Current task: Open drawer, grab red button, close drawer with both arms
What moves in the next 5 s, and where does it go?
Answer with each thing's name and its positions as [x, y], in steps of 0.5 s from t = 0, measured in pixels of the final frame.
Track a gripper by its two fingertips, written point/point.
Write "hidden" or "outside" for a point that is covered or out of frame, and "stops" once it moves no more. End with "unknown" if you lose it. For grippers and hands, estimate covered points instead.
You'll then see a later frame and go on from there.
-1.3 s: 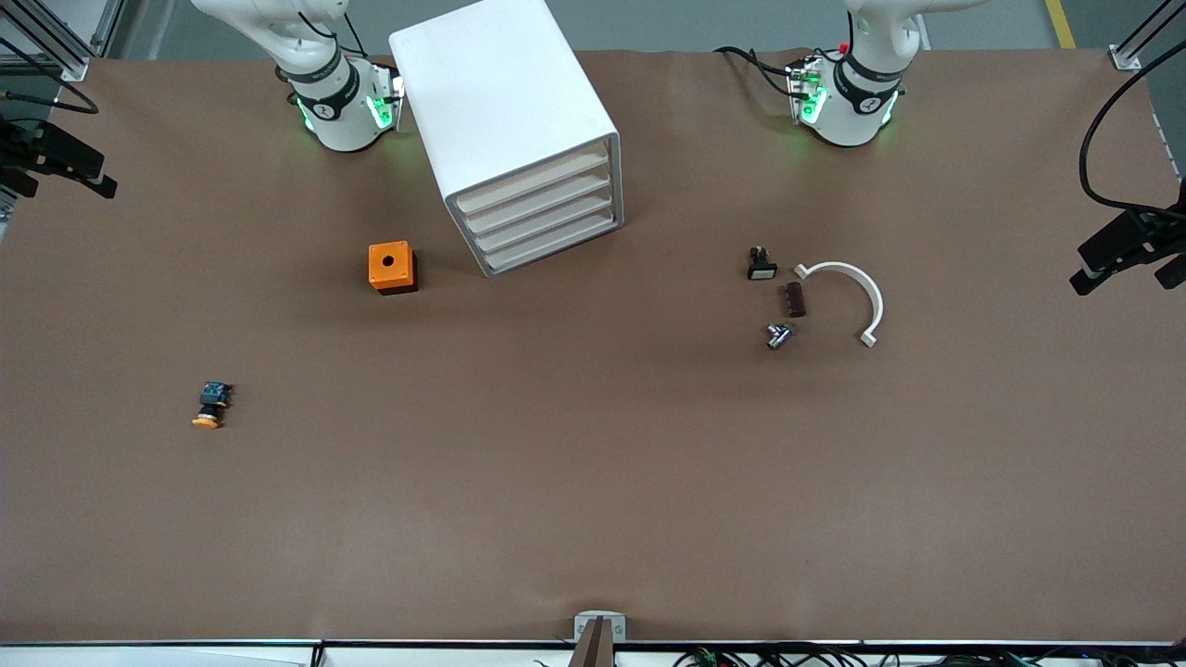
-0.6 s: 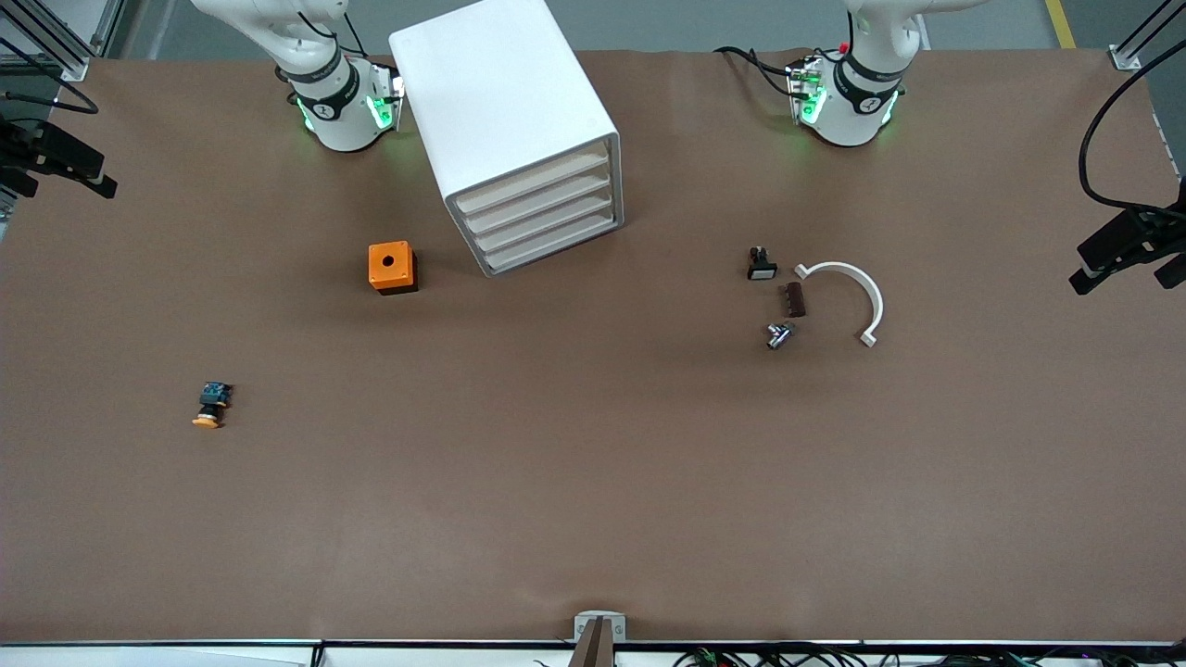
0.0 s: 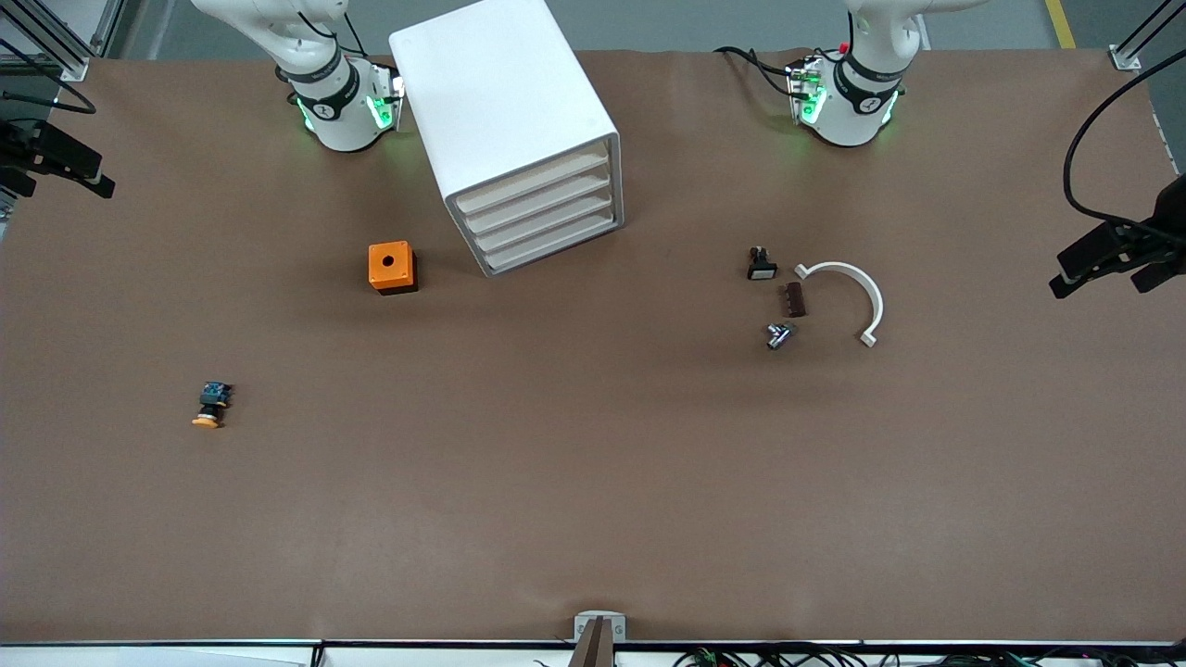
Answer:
robot's left gripper: [1056, 292]/[1131, 286] [983, 298]/[1054, 296] [845, 292]/[911, 284] [711, 270]/[769, 250] [639, 283]/[681, 243] [612, 300]/[634, 250] [609, 289]/[621, 240] [608, 263]/[614, 220] [610, 235]/[612, 198] [599, 214]/[600, 185] [593, 208]/[595, 188]
robot's right gripper: [36, 191]/[110, 192] [64, 223]/[135, 225] [84, 281]/[153, 284] [98, 276]/[166, 286] [116, 271]/[180, 289] [124, 269]/[187, 290] [138, 267]/[199, 290] [174, 261]/[233, 288] [242, 254]/[297, 288] [299, 247]/[349, 286] [324, 243]/[371, 284]

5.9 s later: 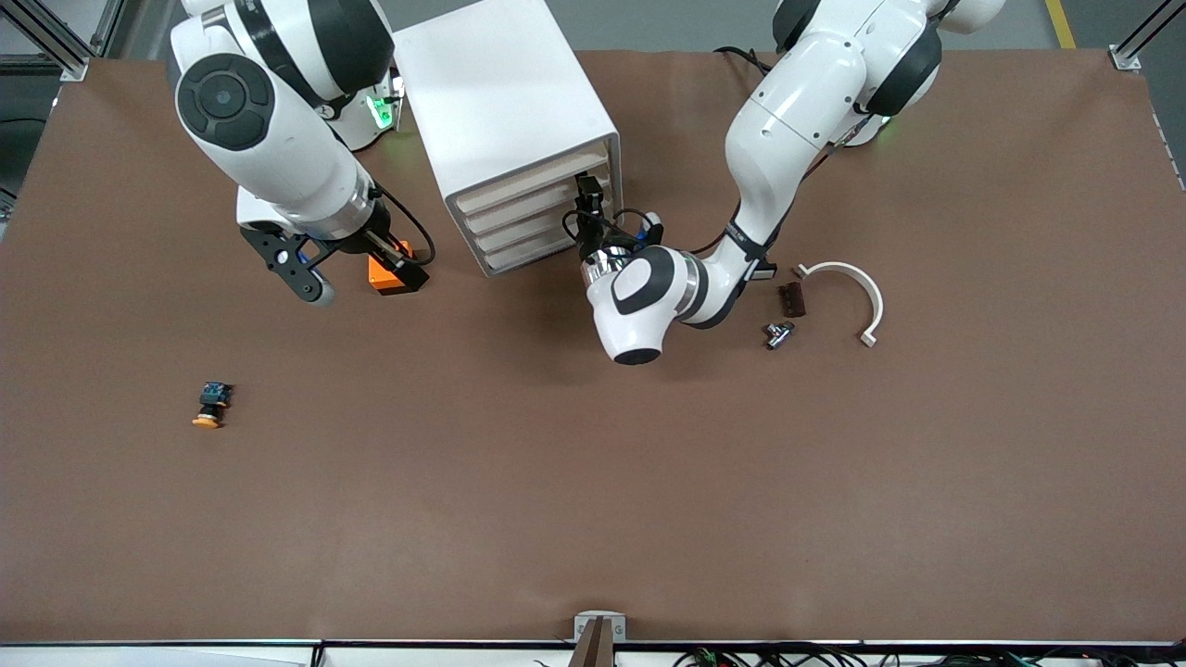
white cabinet drawer: [515, 137] [515, 137] [515, 139] [528, 176] [540, 204] [548, 222] stops
red push button: hidden hidden hidden [534, 204] [544, 226] [553, 242] stops
robot's left gripper: [576, 188]/[577, 169] [573, 179]/[574, 169] [575, 180]/[575, 177] [583, 201]/[583, 197] [595, 230]/[595, 225] [608, 252]/[608, 244] [607, 268]/[609, 243] [600, 280]/[609, 242] [604, 305]/[625, 261] [612, 333]/[645, 287] [624, 346]/[666, 308]
robot's right gripper: [374, 235]/[418, 278] [399, 232]/[441, 276] [411, 234]/[451, 279] [421, 234]/[461, 278] [433, 241]/[472, 284] [461, 238]/[498, 282] [495, 226]/[530, 270] [523, 220]/[556, 263] [540, 215]/[571, 257] stops

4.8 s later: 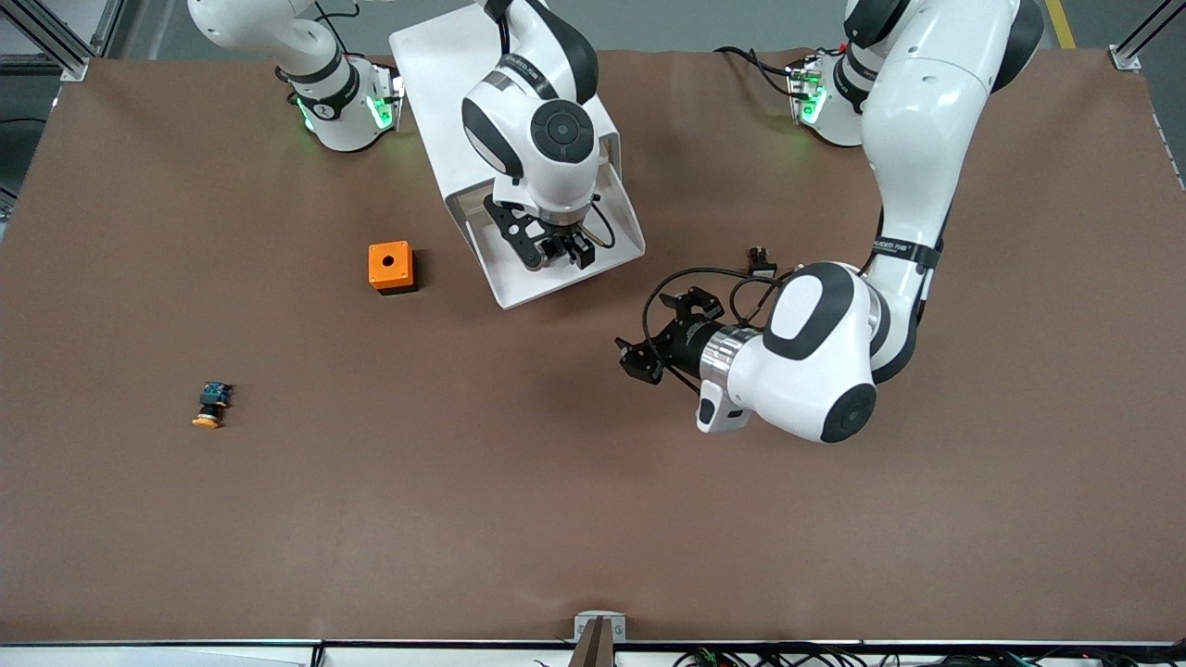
white cabinet drawer: [550, 226] [550, 226] [550, 226] [550, 226] [550, 226] [550, 226] [550, 226] [550, 226] [550, 226] [545, 214] [533, 186]
red push button: [556, 245] [556, 245] [556, 245] [542, 253] [464, 275] [322, 305] [237, 342] [230, 374] [240, 392] [250, 400] [260, 398]
robot's left gripper: [619, 341]/[659, 300] [626, 364]/[672, 332] [630, 380]/[681, 353] [621, 371]/[673, 347] [613, 364]/[665, 341] [607, 352]/[658, 330] [594, 341]/[644, 320] [575, 330]/[625, 312] [555, 314]/[605, 300] [540, 291]/[588, 275] [525, 265]/[571, 247]
robot's right gripper: [544, 216]/[574, 257] [545, 216]/[575, 256] [550, 224]/[570, 252] [549, 235]/[562, 254] [481, 250]/[497, 271] [327, 274]/[350, 290] [232, 310]/[258, 320] [221, 357]/[245, 360] [238, 379]/[260, 381] [245, 390]/[267, 392] [254, 388]/[275, 390]

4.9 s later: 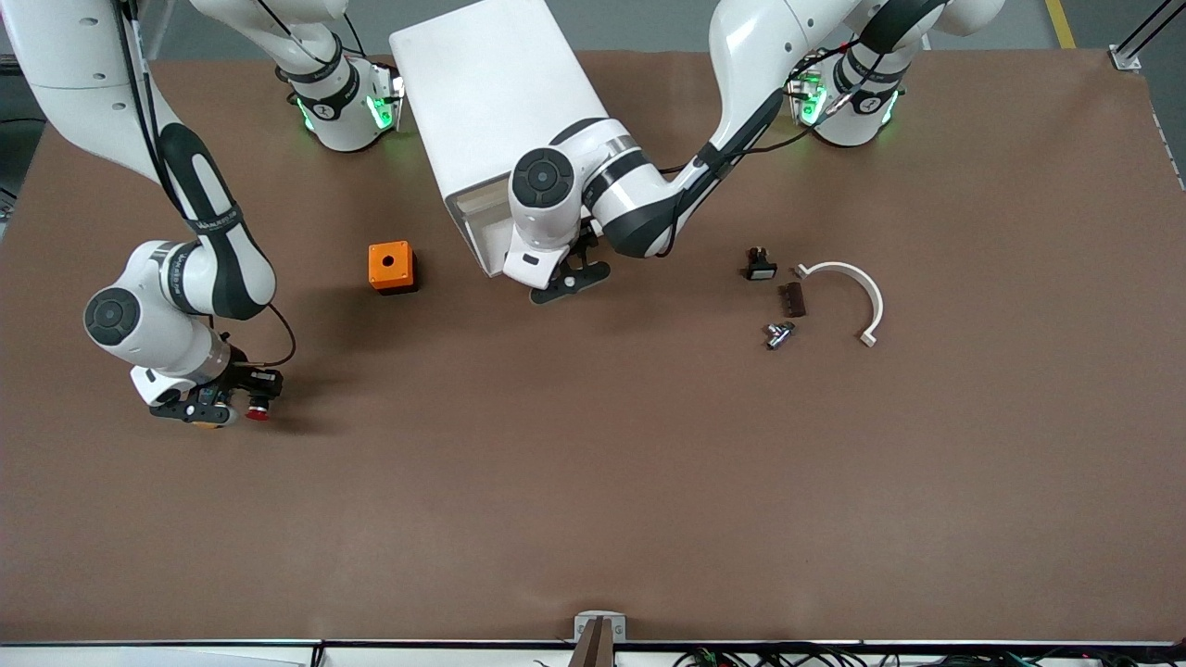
white cabinet drawer: [536, 193] [521, 154] [515, 137] stops
robot's left gripper: [528, 271]/[574, 252] [515, 240]/[560, 221] [514, 229]/[559, 209] [514, 233]/[559, 212] [533, 263]/[580, 237] [597, 254]/[655, 233] [775, 253]/[844, 242] [904, 259]/[974, 254] [991, 254]/[1060, 245] [1072, 269]/[1142, 254] [1099, 281]/[1175, 269]
robot's right gripper: [253, 388]/[274, 390] [256, 386]/[279, 389] [227, 385]/[275, 389] [153, 337]/[210, 343] [93, 290]/[158, 296] [77, 281]/[143, 288] [43, 272]/[114, 279] [15, 231]/[90, 238] [36, 204]/[111, 209] [54, 186]/[128, 188] [39, 167]/[112, 172]

